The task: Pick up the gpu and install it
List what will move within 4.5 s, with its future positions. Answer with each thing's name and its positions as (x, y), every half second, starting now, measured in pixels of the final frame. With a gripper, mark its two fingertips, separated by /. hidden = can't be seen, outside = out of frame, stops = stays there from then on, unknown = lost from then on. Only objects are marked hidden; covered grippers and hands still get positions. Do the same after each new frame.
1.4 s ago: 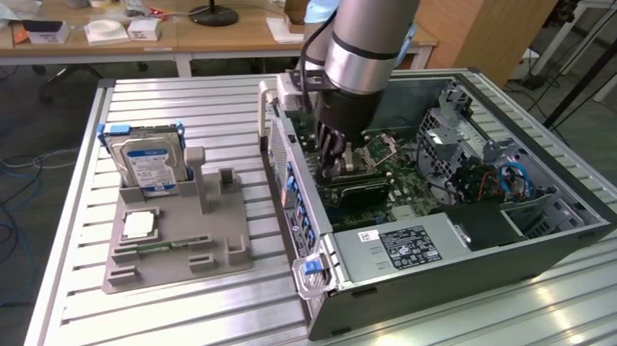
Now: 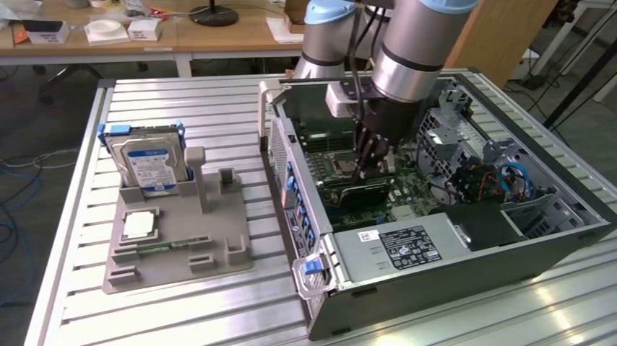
gripper: (359, 183)/(359, 184) (366, 184)/(367, 185) (366, 186)/(366, 186) (366, 188)/(366, 188) (366, 190)/(366, 190) (365, 191)/(365, 191) (368, 184)/(368, 185) (371, 175)/(371, 176) (374, 167)/(374, 167) (374, 167)/(374, 167)

